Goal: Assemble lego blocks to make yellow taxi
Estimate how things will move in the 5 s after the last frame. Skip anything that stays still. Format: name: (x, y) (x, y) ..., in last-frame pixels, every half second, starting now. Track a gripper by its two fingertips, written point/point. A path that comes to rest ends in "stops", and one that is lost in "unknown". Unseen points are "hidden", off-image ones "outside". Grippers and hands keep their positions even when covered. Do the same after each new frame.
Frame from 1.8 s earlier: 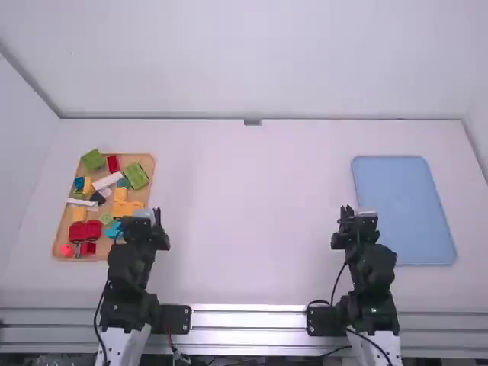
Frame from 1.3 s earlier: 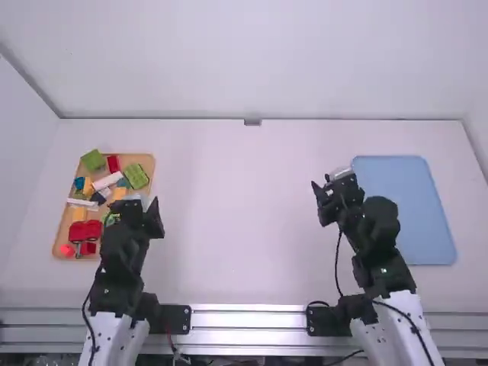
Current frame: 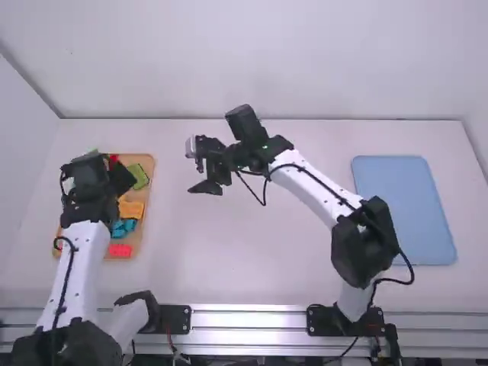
yellow lego car base with wheels: (128, 209) (128, 209) (128, 209) (128, 209) (128, 209) (129, 208) (129, 208) (130, 208) (132, 194) (161, 200) (198, 211)
robot's left gripper: (94, 193)/(122, 171) (77, 199)/(103, 172) (92, 202)/(119, 178) (116, 215)/(131, 190) (124, 217)/(134, 196) (128, 217)/(136, 198) (133, 219)/(139, 200) (134, 215)/(137, 200) (127, 203)/(136, 189) (183, 190)/(198, 192) (232, 214)/(237, 229)
robot's right gripper: (189, 190)/(187, 157) (187, 177)/(189, 143) (184, 179)/(186, 145) (182, 176)/(184, 141) (182, 176)/(184, 141) (182, 176)/(184, 141) (183, 176)/(184, 141) (183, 178)/(185, 143) (193, 167)/(198, 135) (235, 181)/(236, 143) (258, 197)/(255, 157)

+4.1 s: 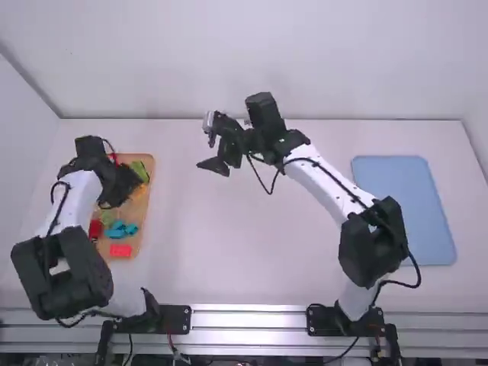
yellow lego car base with wheels: (132, 191) (169, 202) (205, 213) (242, 225) stops
robot's left gripper: (129, 195)/(141, 182) (196, 193)/(211, 198) (235, 216)/(238, 231) (237, 205)/(239, 234) (208, 171)/(225, 196) (125, 177)/(157, 169) (92, 208)/(112, 181) (78, 226)/(93, 195) (57, 212)/(74, 179) (81, 185)/(113, 169) (100, 185)/(131, 181)
robot's right gripper: (198, 165)/(204, 133) (240, 186)/(240, 146) (264, 198)/(261, 158) (259, 195)/(256, 152) (240, 185)/(241, 144) (214, 170)/(216, 134) (197, 186)/(197, 150) (180, 182)/(186, 145) (186, 180)/(192, 144) (182, 177)/(189, 141) (191, 166)/(202, 132)

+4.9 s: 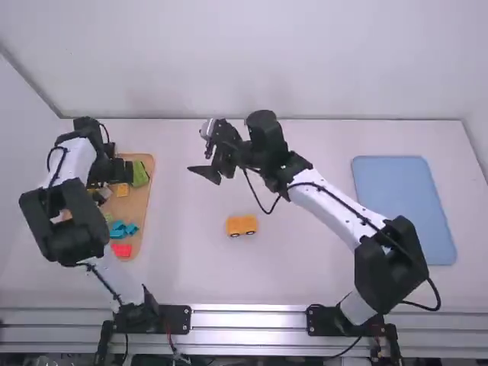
small yellow lego block: (122, 190) hidden hidden hidden hidden hidden (210, 166) (214, 167) (216, 164) (217, 156) (224, 145)
robot's left gripper: (99, 185)/(130, 181) (111, 185)/(133, 183) (117, 195)/(137, 192) (121, 193)/(134, 191) (123, 194)/(132, 192) (125, 173)/(134, 172) (204, 164)/(209, 173) (220, 167)/(220, 177) (221, 163)/(221, 174) (219, 153)/(221, 174) (213, 152)/(224, 173)
robot's right gripper: (189, 168)/(199, 134) (191, 166)/(202, 132) (191, 166)/(202, 132) (192, 165)/(203, 131) (193, 165)/(204, 131) (204, 160)/(218, 130) (215, 178)/(213, 144) (214, 187)/(207, 156) (212, 173)/(210, 152) (210, 165)/(208, 156) (226, 149)/(230, 141)

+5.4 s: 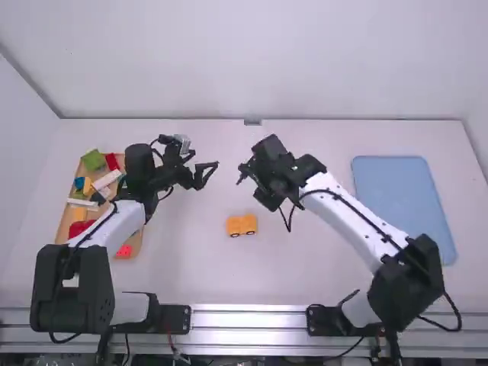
small yellow lego block: hidden hidden (279, 225) (279, 225) (279, 225) (279, 225) (279, 224) (279, 223) (279, 223) (273, 220) (268, 218)
robot's left gripper: (196, 152)/(217, 164) (195, 155)/(216, 168) (195, 155)/(216, 168) (192, 157)/(214, 168) (208, 173)/(222, 198) (219, 191)/(226, 223) (230, 204)/(234, 234) (232, 210)/(234, 240) (234, 213)/(236, 243) (236, 213)/(240, 241) (241, 212)/(244, 232)
robot's right gripper: (264, 196)/(269, 189) (272, 222)/(273, 215) (271, 236)/(275, 211) (267, 222)/(269, 193) (278, 213)/(282, 183) (276, 224)/(282, 195) (275, 233)/(280, 206) (274, 227)/(276, 214) (276, 227)/(277, 217) (276, 225)/(277, 218) (267, 219)/(267, 211)

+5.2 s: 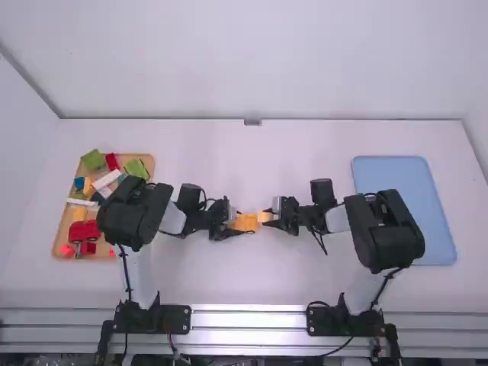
small yellow lego block: (265, 217) (259, 220) (256, 222) (254, 222) stops
robot's right gripper: (262, 221)/(263, 213) (253, 226)/(253, 219) stops

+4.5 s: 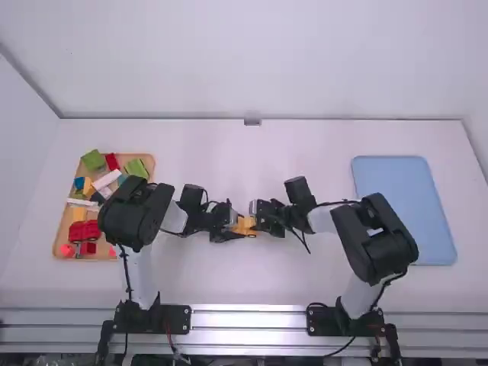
robot's right gripper: (250, 227)/(250, 219) (250, 227)/(250, 219) (251, 227)/(251, 219) (252, 228)/(252, 220) (252, 224)/(253, 216) (251, 226)/(251, 218) (250, 231)/(251, 215) (250, 228)/(251, 211) (251, 228)/(251, 218) (251, 232)/(252, 216) (252, 228)/(254, 208)

